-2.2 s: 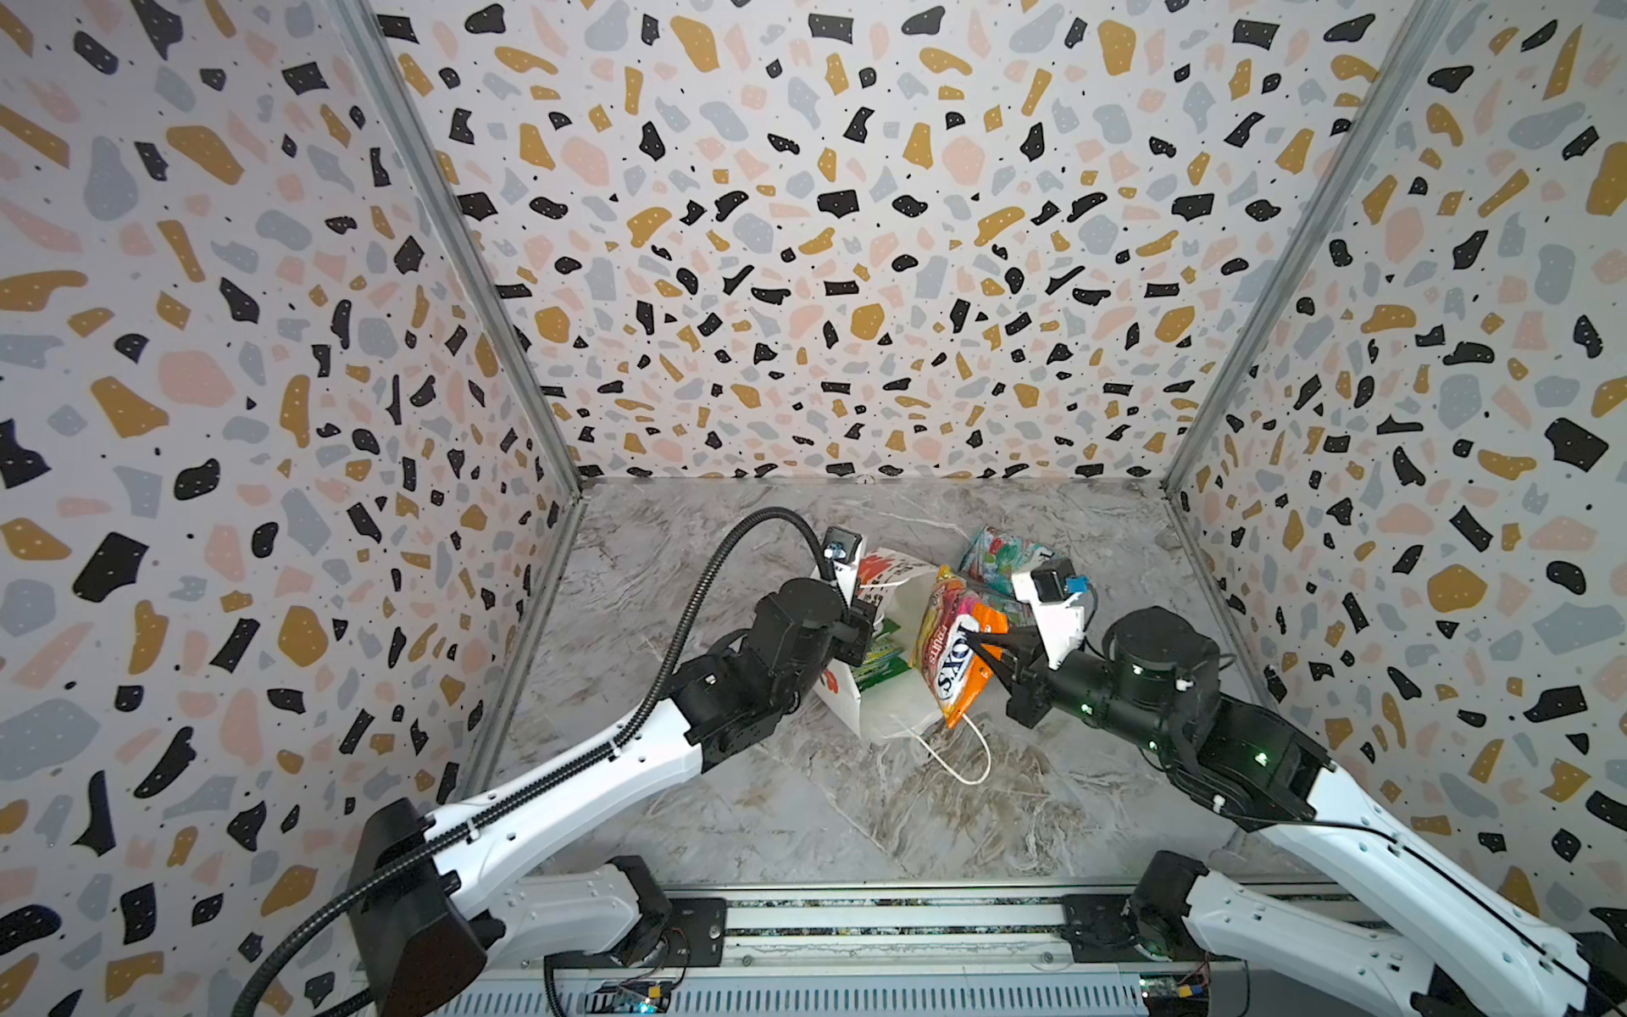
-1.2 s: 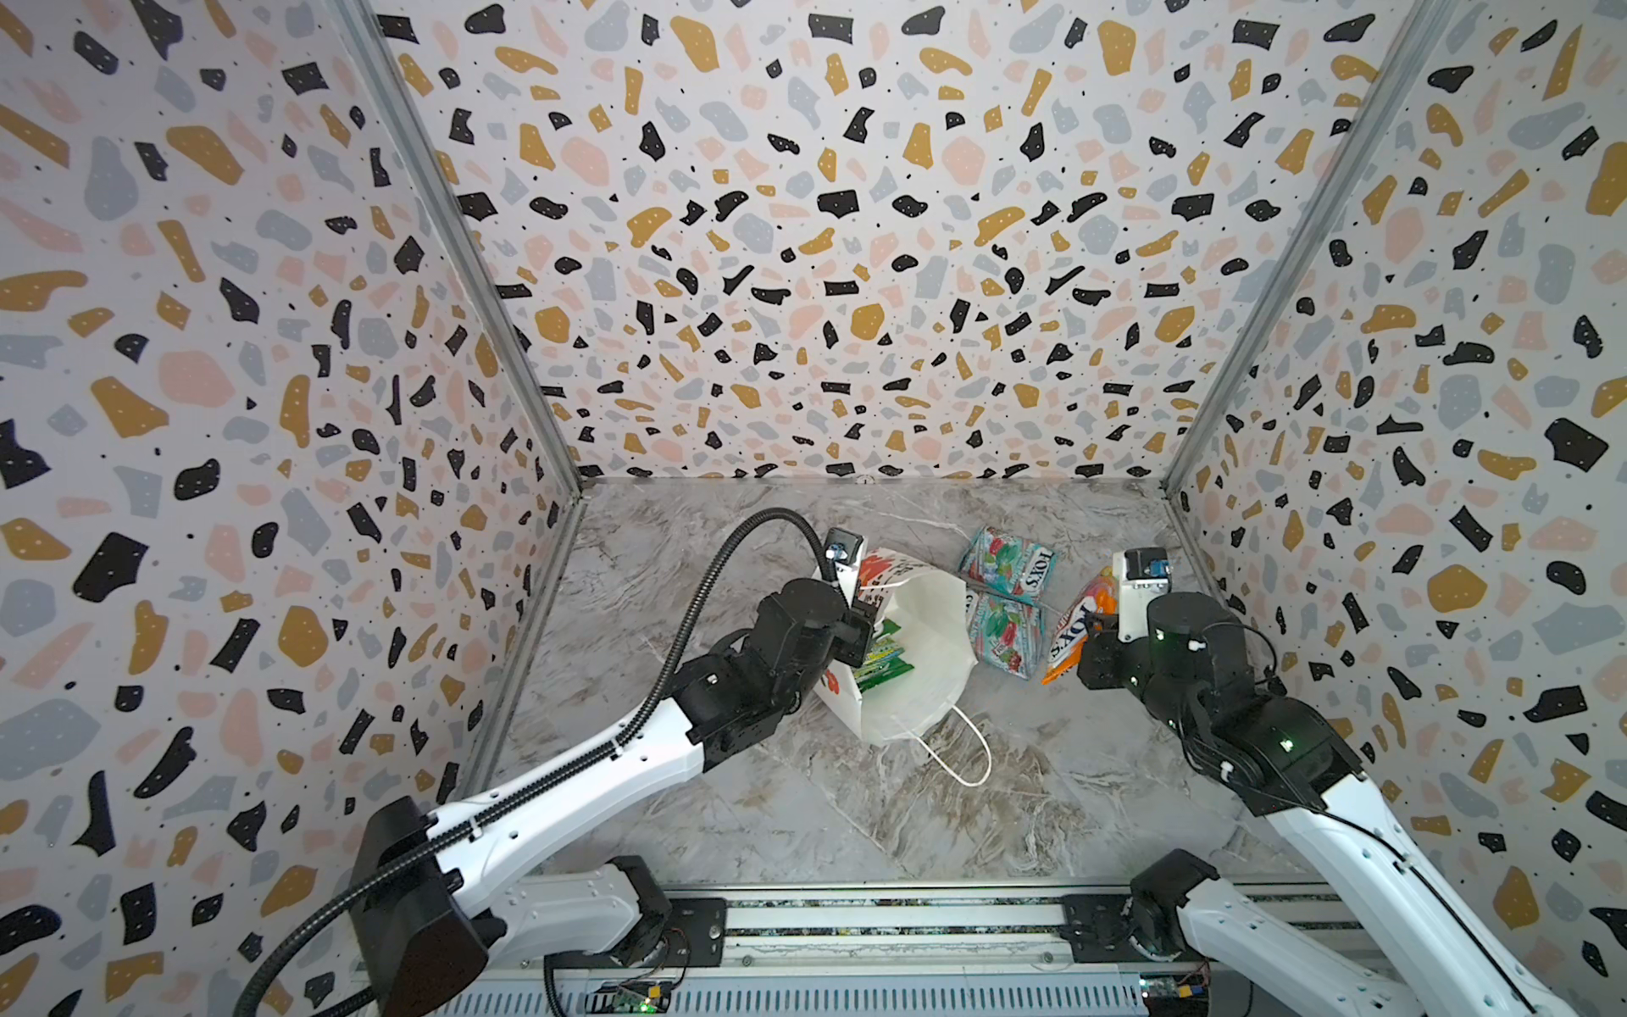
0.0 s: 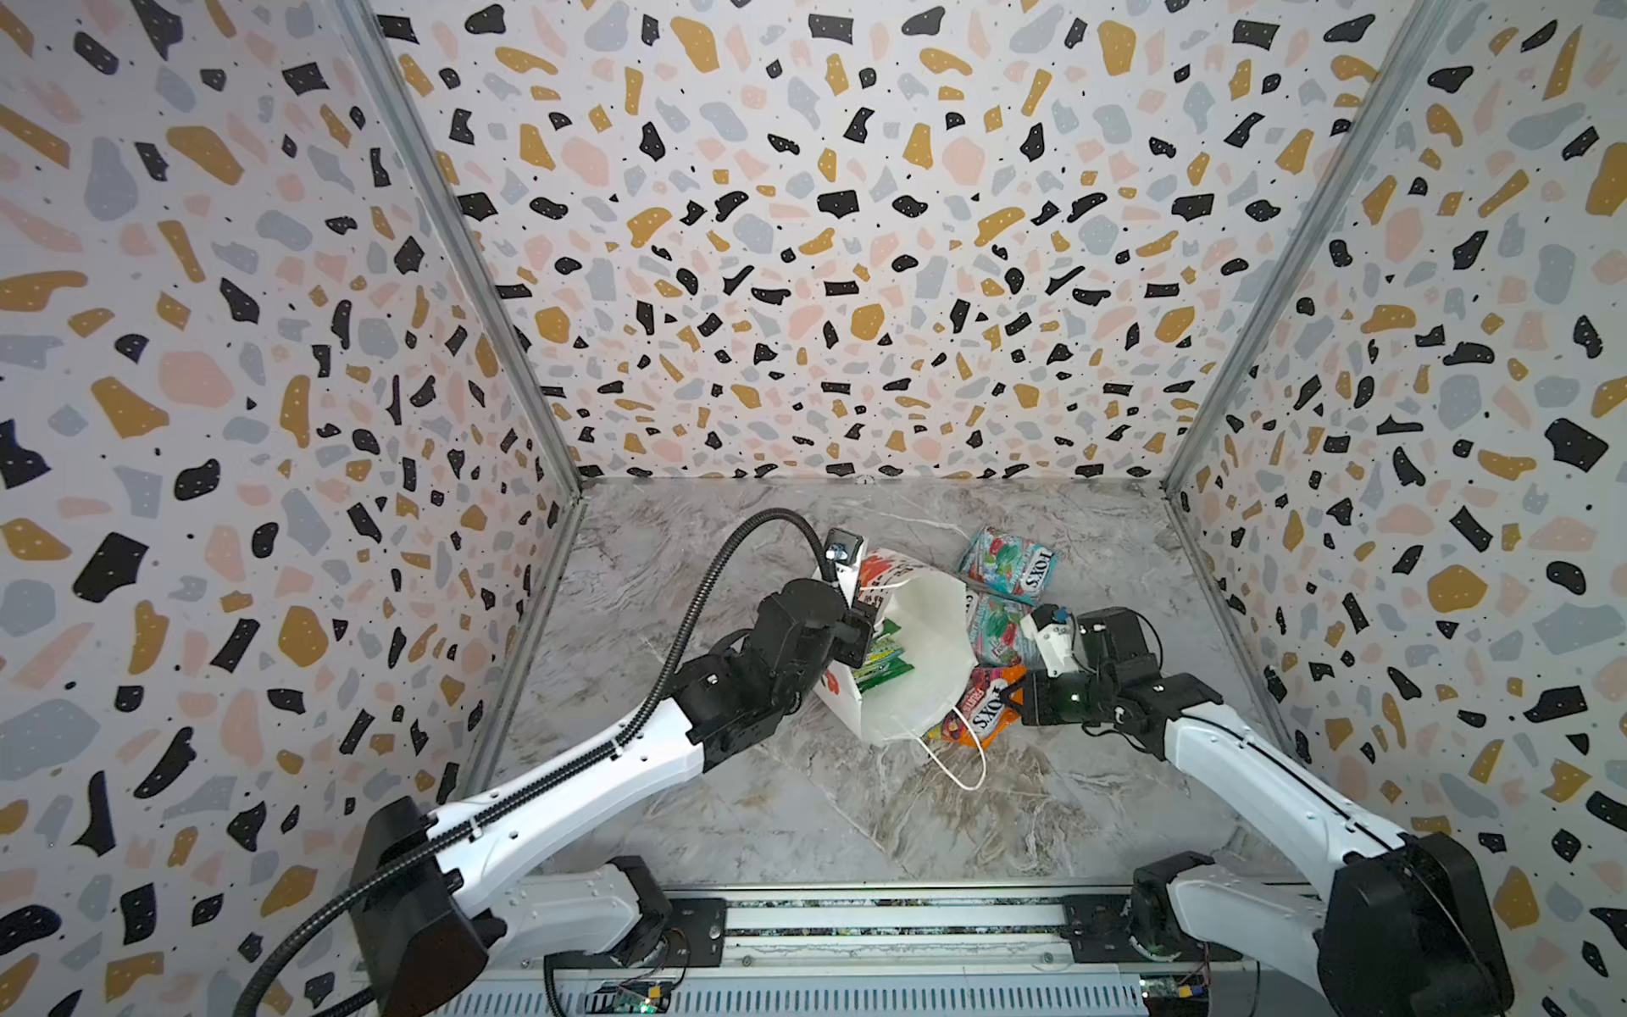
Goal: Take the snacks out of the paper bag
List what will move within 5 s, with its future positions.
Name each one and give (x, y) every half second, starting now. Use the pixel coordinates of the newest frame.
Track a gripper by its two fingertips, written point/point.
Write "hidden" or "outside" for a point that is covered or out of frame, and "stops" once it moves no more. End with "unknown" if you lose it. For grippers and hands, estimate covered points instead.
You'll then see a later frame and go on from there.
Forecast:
robot's right gripper: (1000, 693)/(1001, 693) (1008, 699)/(1035, 699) (1029, 662)/(1062, 661) (988, 659)/(1011, 646) (912, 713)/(927, 694) (884, 696)/(903, 681) (868, 658)/(891, 654) (859, 640)/(880, 645) (856, 636)/(877, 644) (855, 630)/(862, 633) (859, 630)/(859, 630)

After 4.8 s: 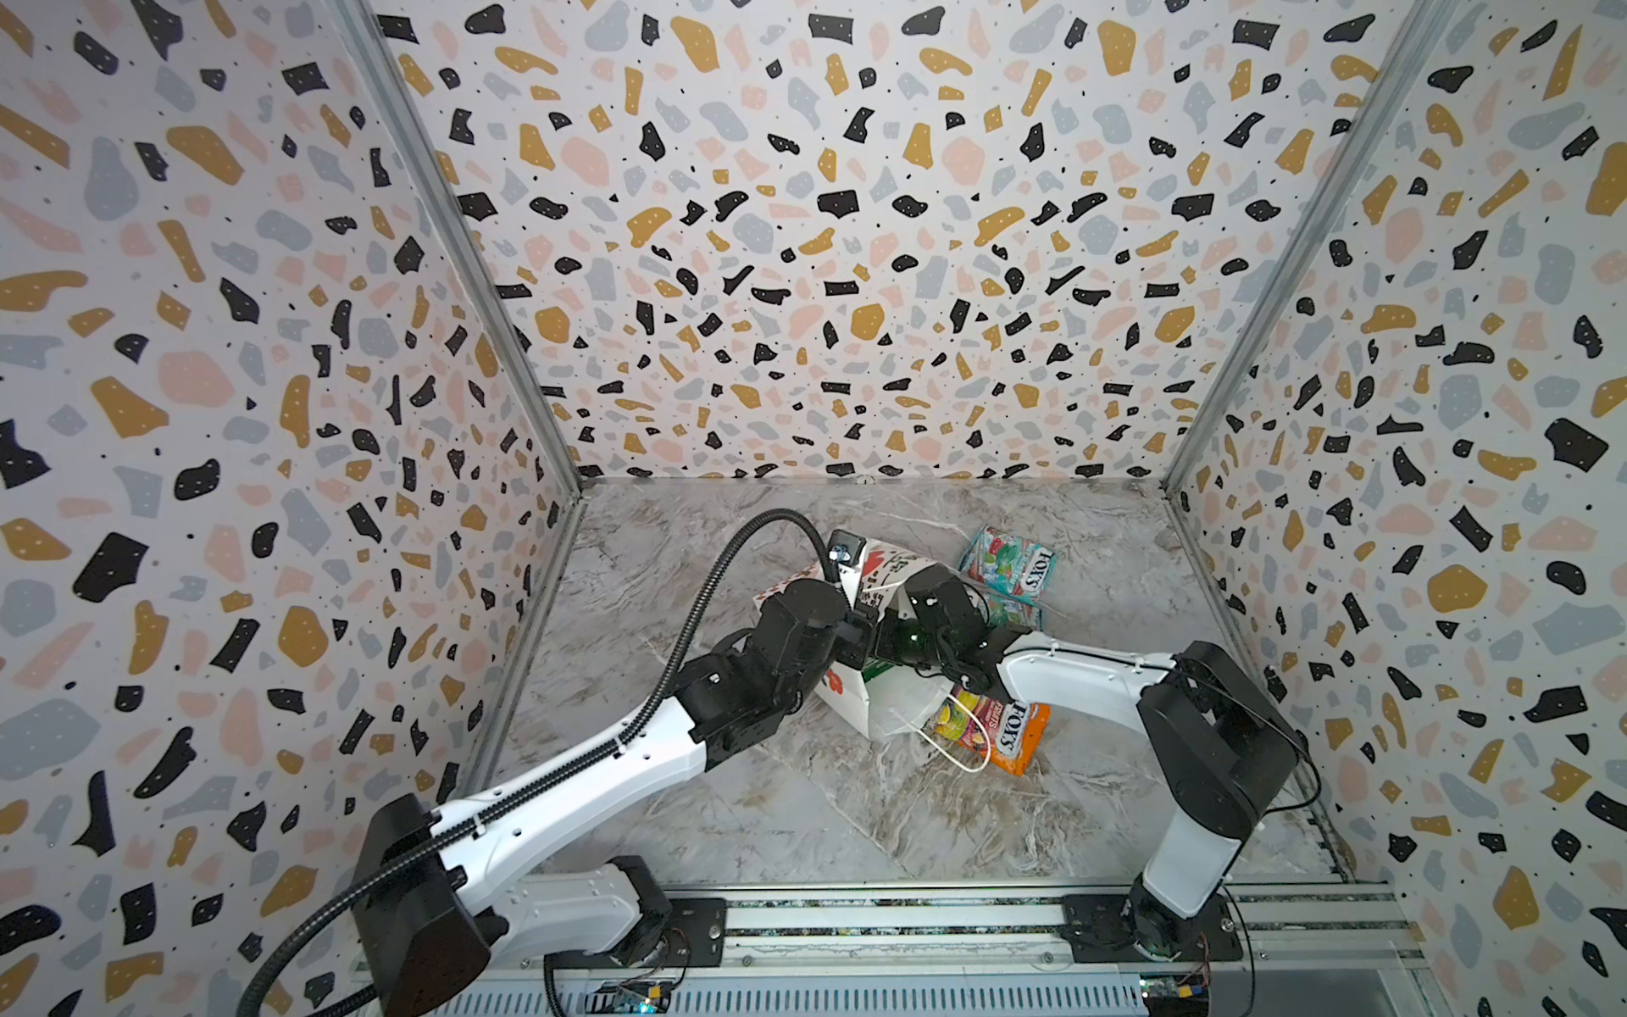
green and yellow candy packet: (875, 651) (875, 651) (883, 652) (904, 652) (950, 631) (1049, 596) (1096, 586) (1103, 571) (1097, 568) (1098, 578) (1096, 582)
robot's right gripper: (857, 630)/(857, 631) (870, 633)/(870, 633) (893, 647)/(894, 647) (924, 653)/(924, 652) (965, 622)/(965, 621) (1068, 579)/(1068, 579) (1120, 570)/(1121, 570) (1127, 540)/(1127, 540) (1123, 563)/(1124, 563) (1134, 587)/(1157, 597) (1121, 581)/(1148, 592)

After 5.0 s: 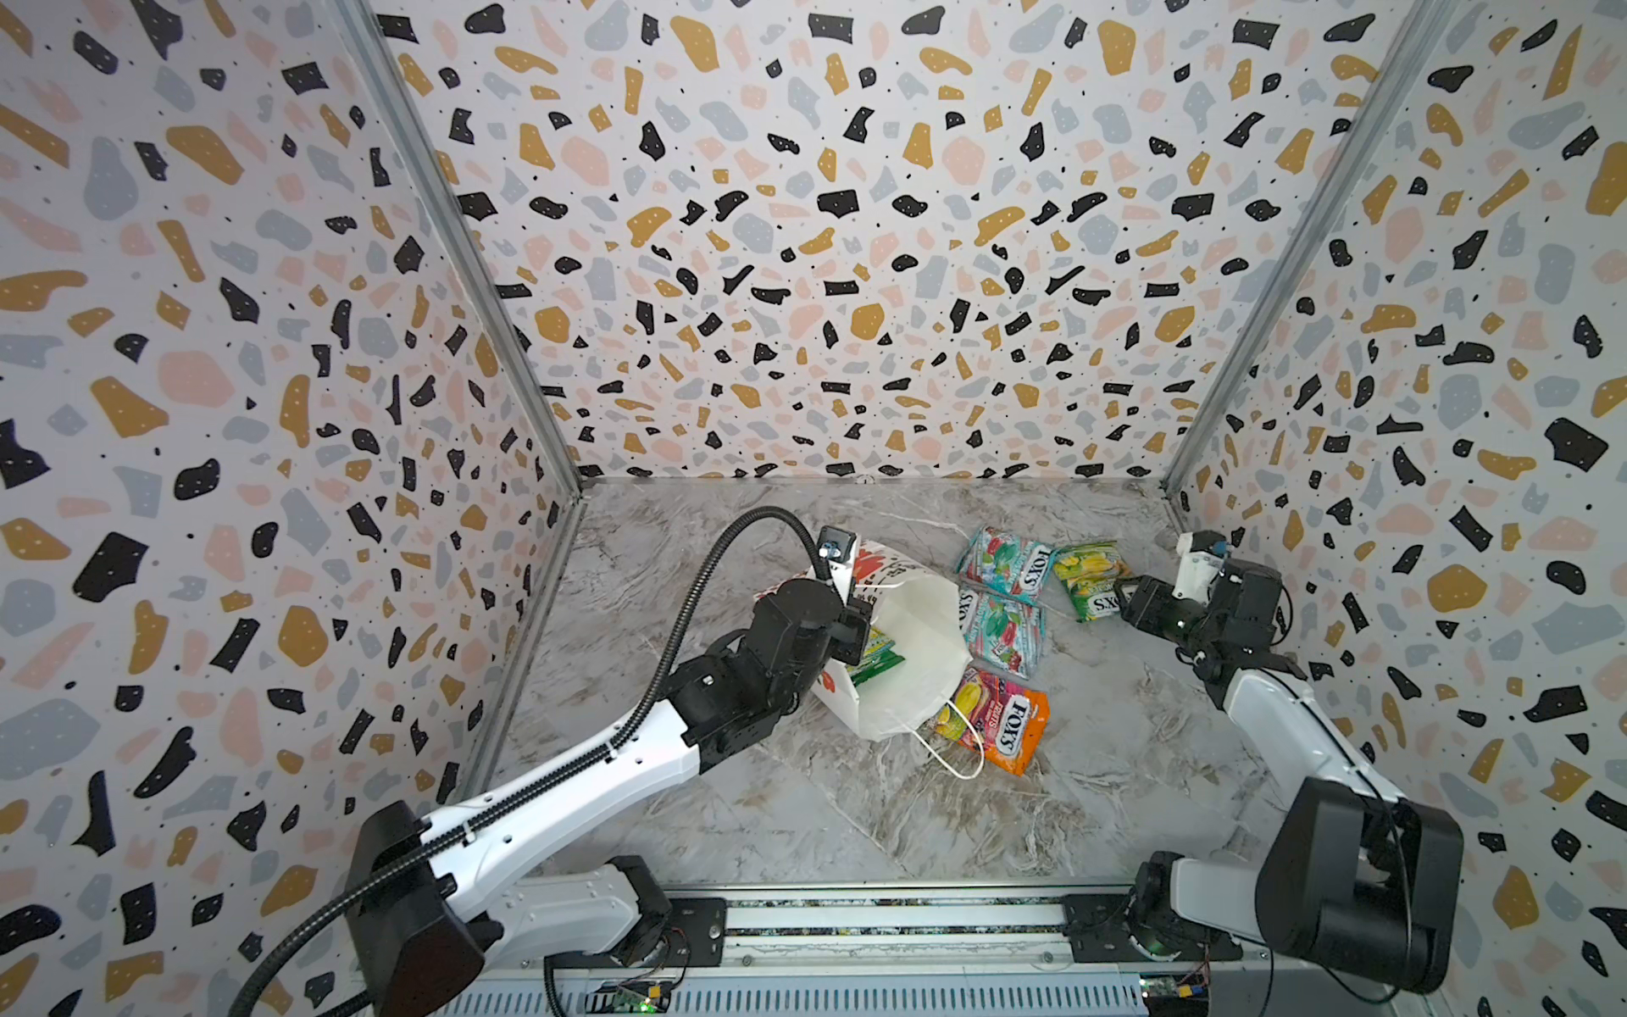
white paper bag: (877, 638) (877, 638) (877, 638) (865, 641) (860, 636) (853, 634) (846, 633) (844, 636) (844, 635) (841, 630) (834, 623)
green and yellow candy packet: (869, 653) (869, 653) (869, 653) (862, 656) (857, 654) (847, 653) (839, 654) (836, 656) (836, 655) (834, 651) hidden
robot's right gripper: (1116, 580)/(1143, 590) (1010, 602)/(1032, 594) (920, 670)/(937, 654) (885, 706)/(903, 691) (867, 674)/(886, 670) (846, 665)/(866, 665) (831, 663)/(853, 664) (836, 689)/(863, 688) (821, 674)/(846, 675) (820, 648)/(842, 654) (822, 636)/(844, 644)

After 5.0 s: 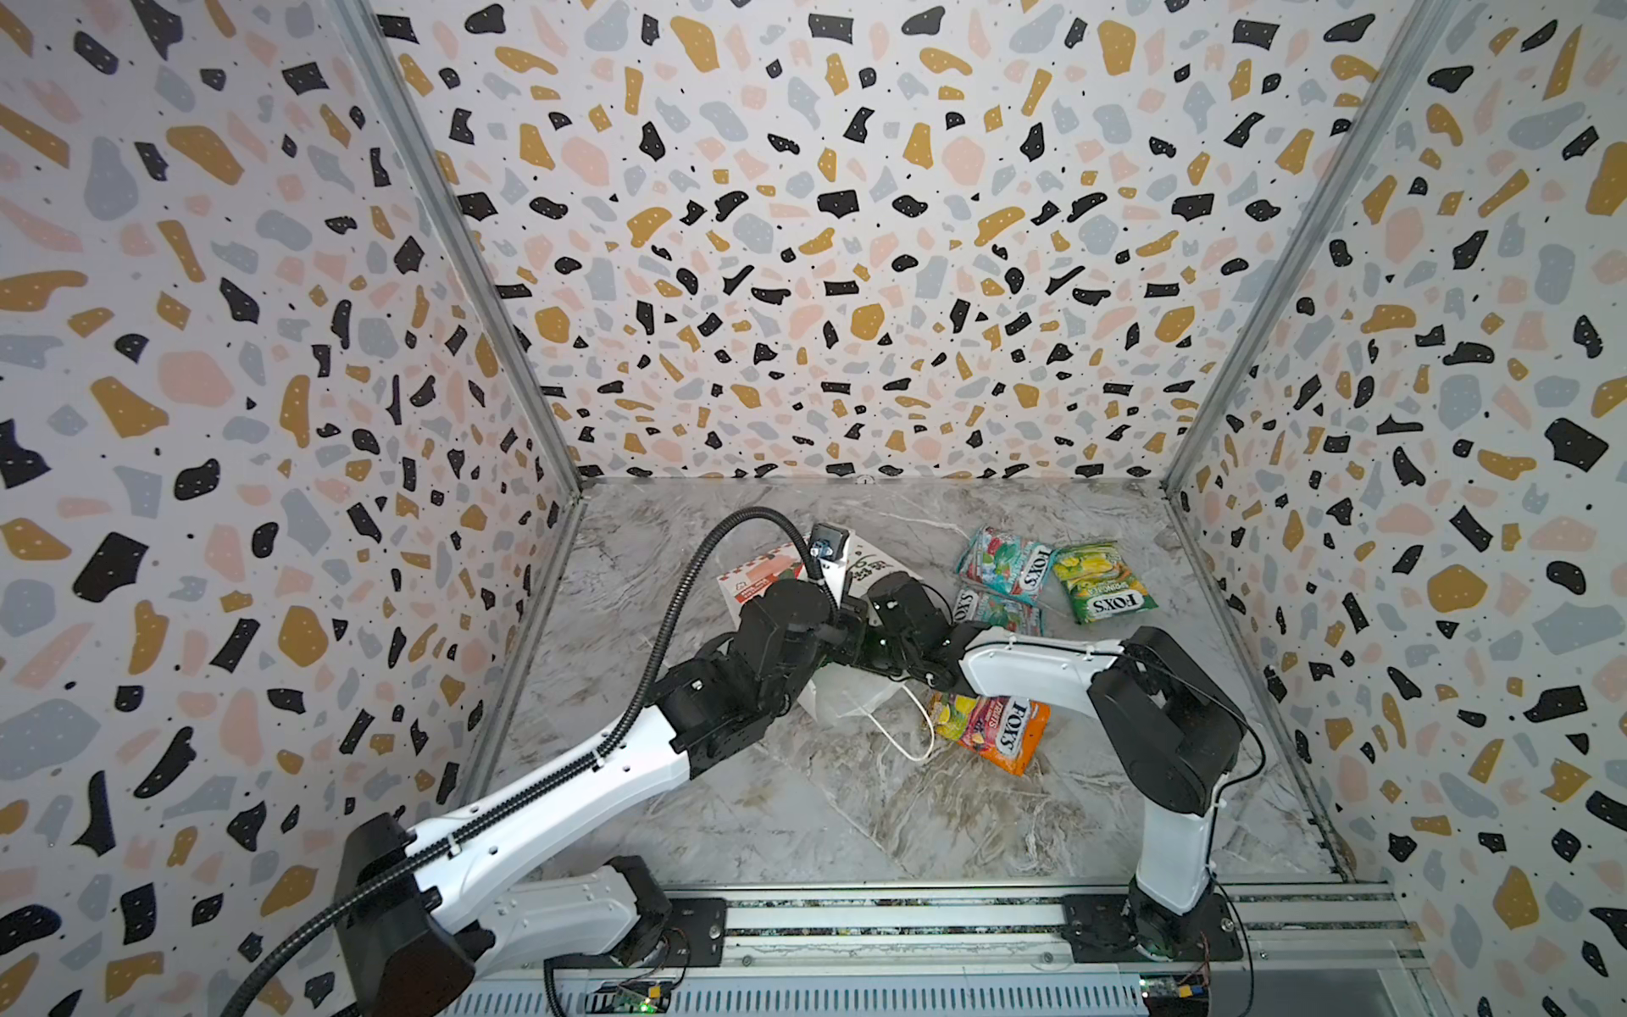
green and yellow candy packet: hidden hidden hidden hidden hidden (839, 646) (850, 650) (889, 652) (955, 616) (1056, 604) (1088, 641)
robot's right gripper: (822, 638)/(845, 646) (820, 630)/(839, 637) (814, 619)/(832, 628) (819, 618)/(822, 620) (832, 631)/(832, 632) (843, 640)/(844, 640) (859, 647)/(859, 647) (898, 651)/(898, 651) (963, 625)/(963, 624) (1074, 591)/(1075, 590) (1115, 628)/(1116, 628)

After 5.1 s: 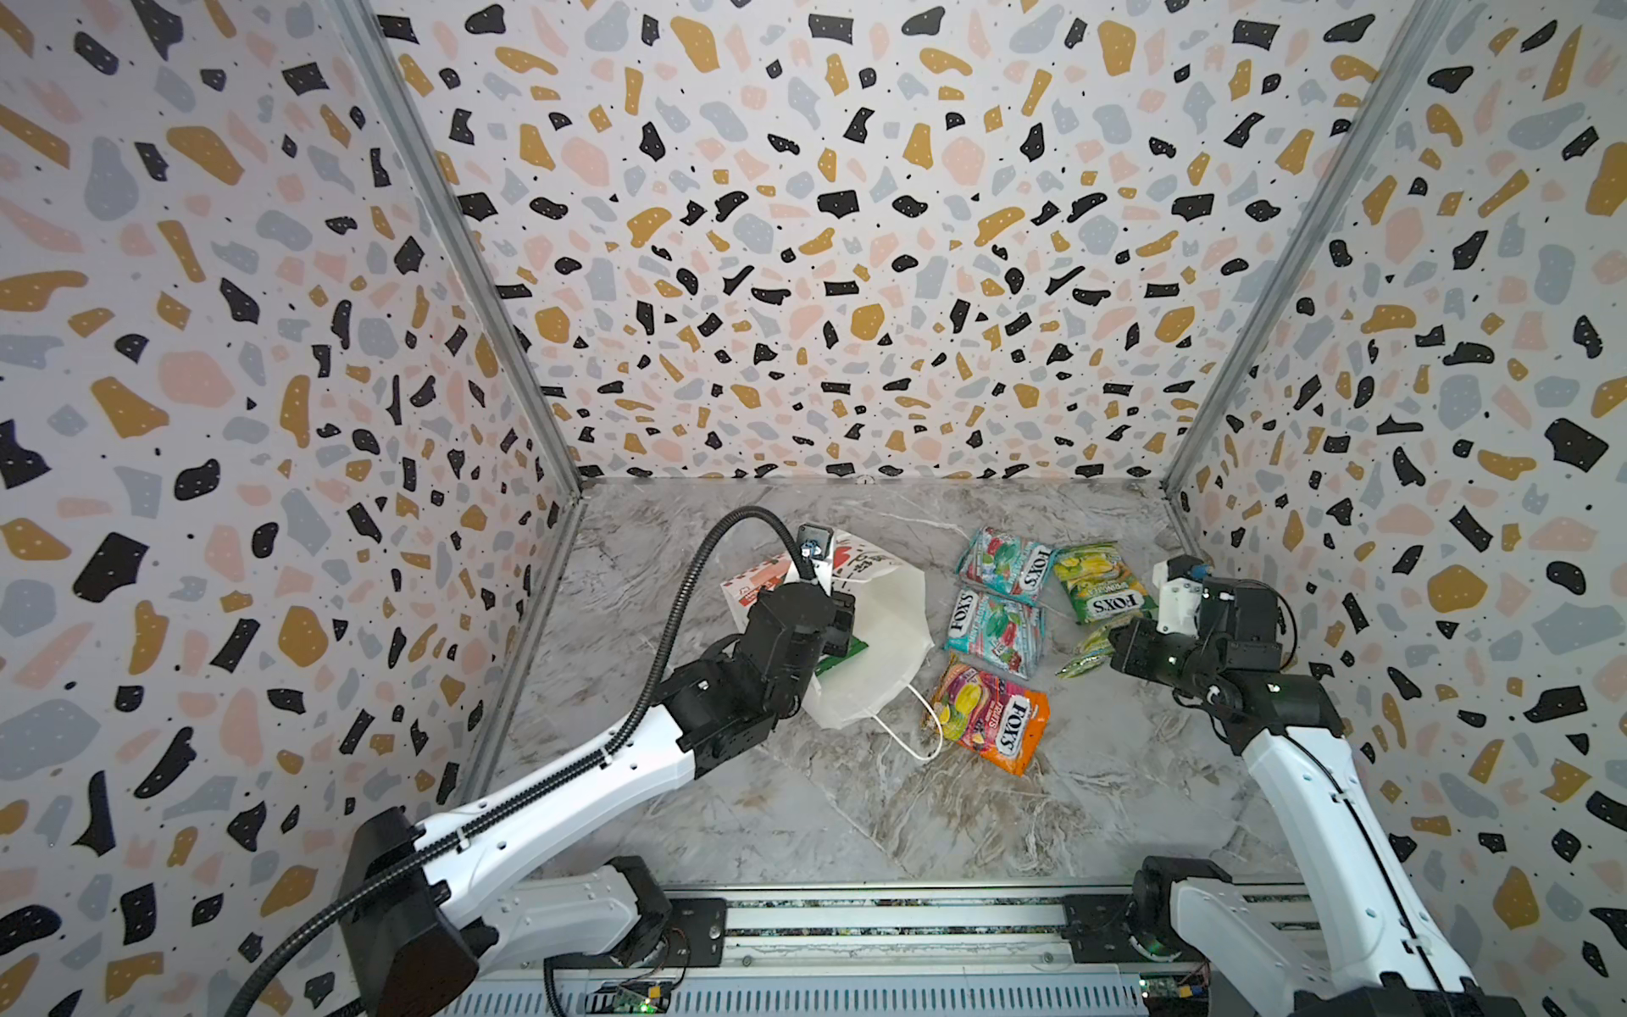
green and yellow candy packet: (1091, 651) (1080, 659) (1086, 662) (1088, 678) (1091, 694) stops
robot's right gripper: (1108, 632)/(1109, 632) (1098, 645)/(1098, 645) (1115, 647)/(1139, 656) (1129, 646)/(1160, 660) (1024, 647)/(1046, 647) (916, 685)/(934, 675) (857, 695)/(875, 686) (834, 675)/(854, 670) (827, 668)/(853, 673) (826, 651)/(845, 663) (825, 628)/(832, 633)

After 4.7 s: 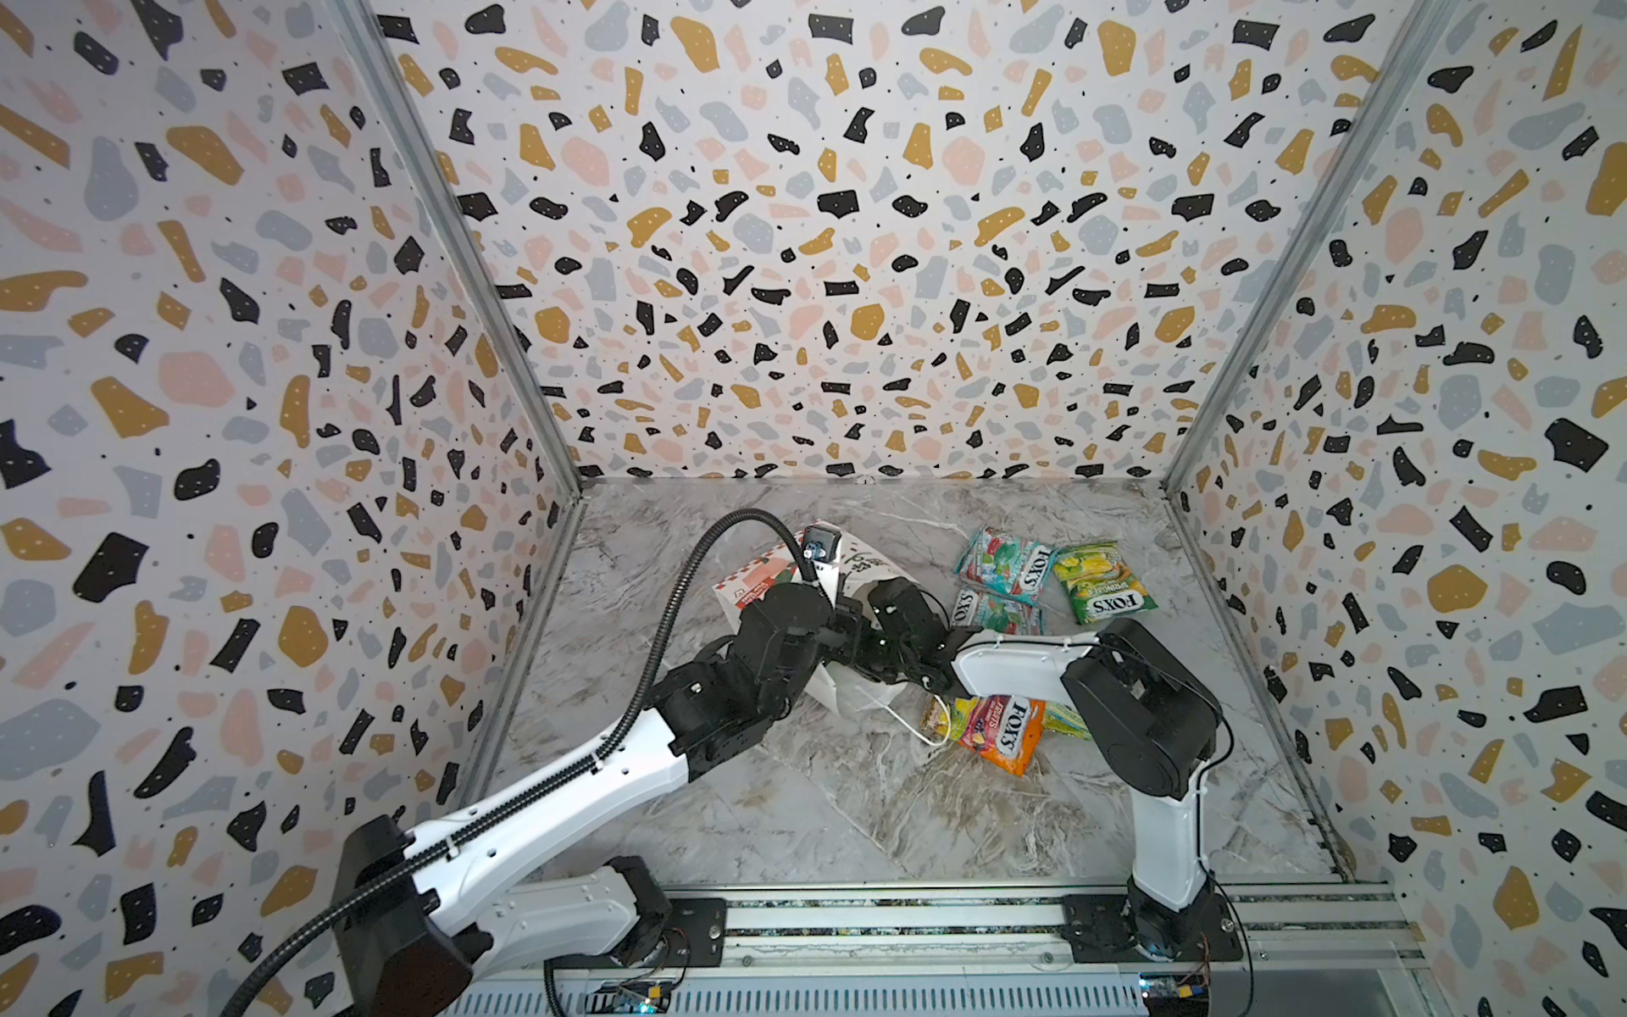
white paper bag: (831, 615) (828, 611) (821, 608) (795, 609) (768, 610) (751, 613) (752, 620) (757, 629) stops
green and yellow candy packet: hidden hidden hidden hidden hidden (904, 614) (954, 585) (930, 569) (907, 559) (900, 564) (908, 574)
robot's left gripper: (842, 578)/(844, 578) (839, 577)/(841, 577) (823, 575)/(825, 575) (810, 569)/(812, 570) (795, 564)/(797, 564) (774, 558)/(776, 558) stops
robot's right gripper: (825, 640)/(840, 650) (828, 630)/(829, 630) (836, 632)/(837, 633) (842, 633)/(842, 633) (859, 617)/(859, 617) (899, 599)/(900, 599) (977, 558)/(978, 558) (937, 548)/(937, 548) (916, 523)/(916, 523) (930, 554)/(930, 554) (936, 560)/(953, 565)

